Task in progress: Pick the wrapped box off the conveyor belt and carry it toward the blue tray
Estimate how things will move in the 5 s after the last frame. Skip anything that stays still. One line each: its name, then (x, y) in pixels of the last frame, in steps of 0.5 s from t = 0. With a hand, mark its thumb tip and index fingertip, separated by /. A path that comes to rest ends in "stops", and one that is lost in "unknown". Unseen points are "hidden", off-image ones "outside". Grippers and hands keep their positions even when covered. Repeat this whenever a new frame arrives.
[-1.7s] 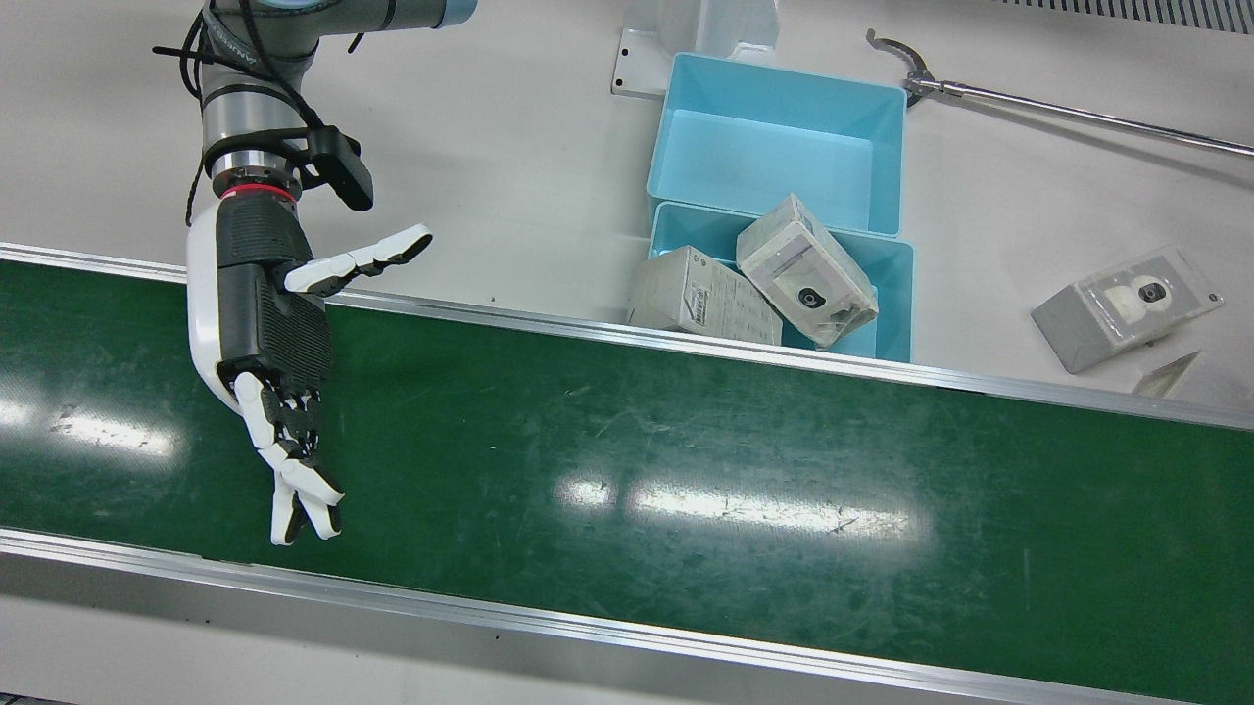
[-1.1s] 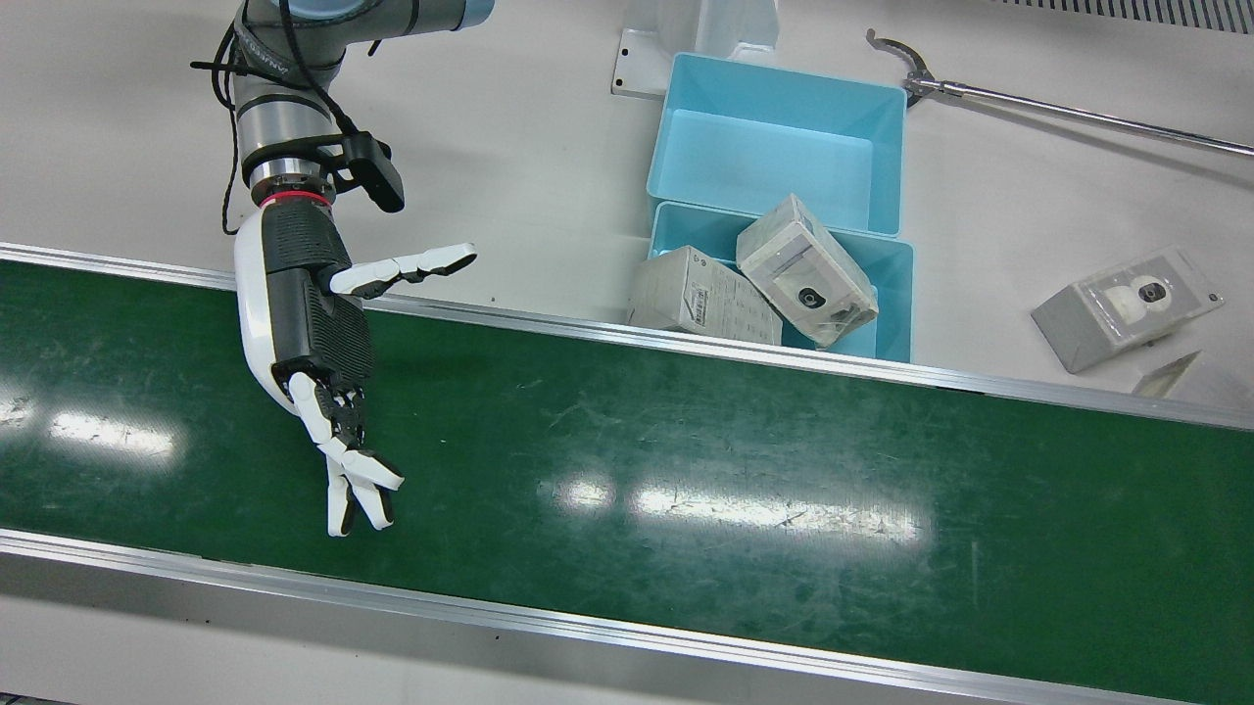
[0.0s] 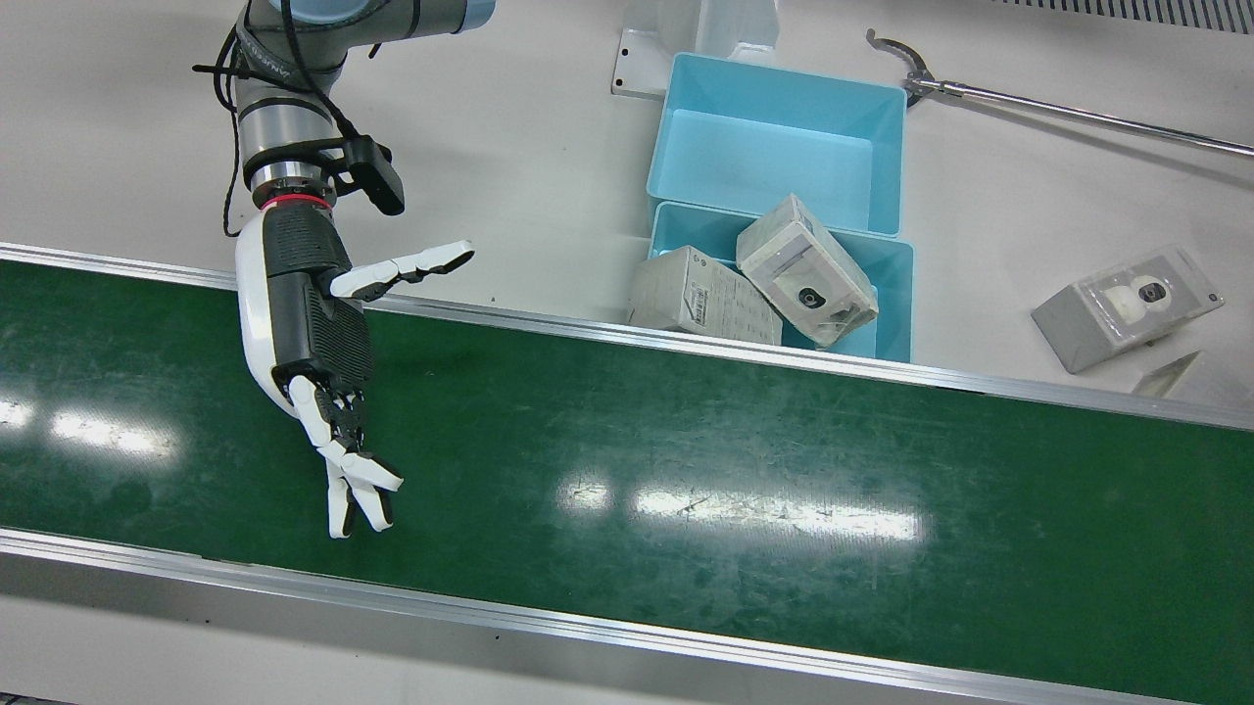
plastic-wrapped white box: hidden hidden hidden hidden hidden (1252, 490) (1234, 483) (1208, 473) (1175, 464) (1135, 456) (1096, 450)
white five-fingered robot hand: (472, 251)/(402, 484) (468, 252)/(396, 488) (463, 254)/(391, 493) (463, 259)/(392, 495) (470, 268)/(400, 494) (476, 277)/(409, 494) (493, 275)/(429, 483) (516, 268)/(454, 468) (535, 259)/(475, 462) (544, 249)/(486, 464) (544, 246)/(487, 462)

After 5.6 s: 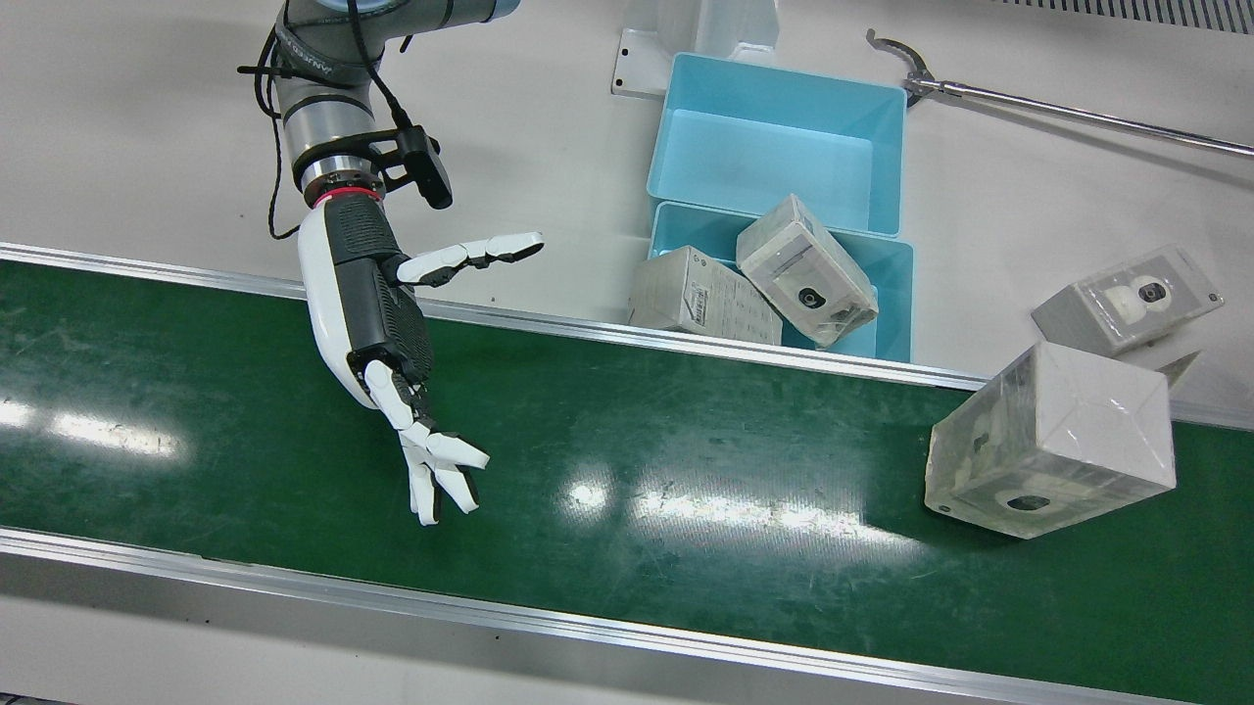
plastic-wrapped white box: (1046, 443) (998, 436) (948, 429) (896, 421) (855, 414) (814, 408) (763, 400) (711, 392) (658, 385) (604, 378) (550, 371)
white five-fingered robot hand: (543, 241)/(488, 460) (542, 239)/(487, 460) (541, 237)/(486, 460) (543, 237)/(488, 460) (544, 238)/(489, 461) (545, 239)/(490, 462) (548, 253)/(495, 465) (551, 269)/(502, 467) (555, 275)/(508, 468) (559, 277)/(514, 468) (562, 278)/(521, 468)

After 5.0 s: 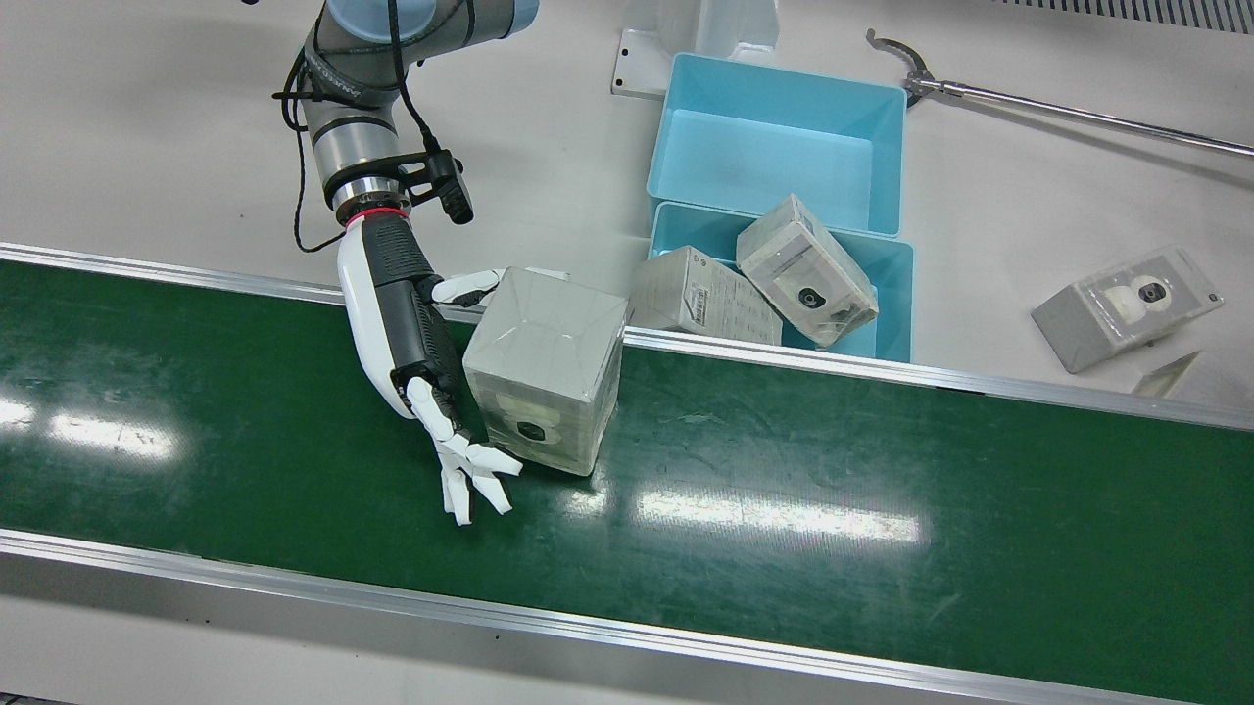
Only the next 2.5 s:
plastic-wrapped white box: (547, 370) (521, 365) (629, 307) (738, 248) (802, 254) (843, 294)
white five-fingered robot hand: (562, 278)/(521, 468) (555, 293)/(532, 451) (624, 245)/(618, 368) (693, 197)/(704, 284) (760, 163)/(793, 275) (825, 138)/(882, 307)

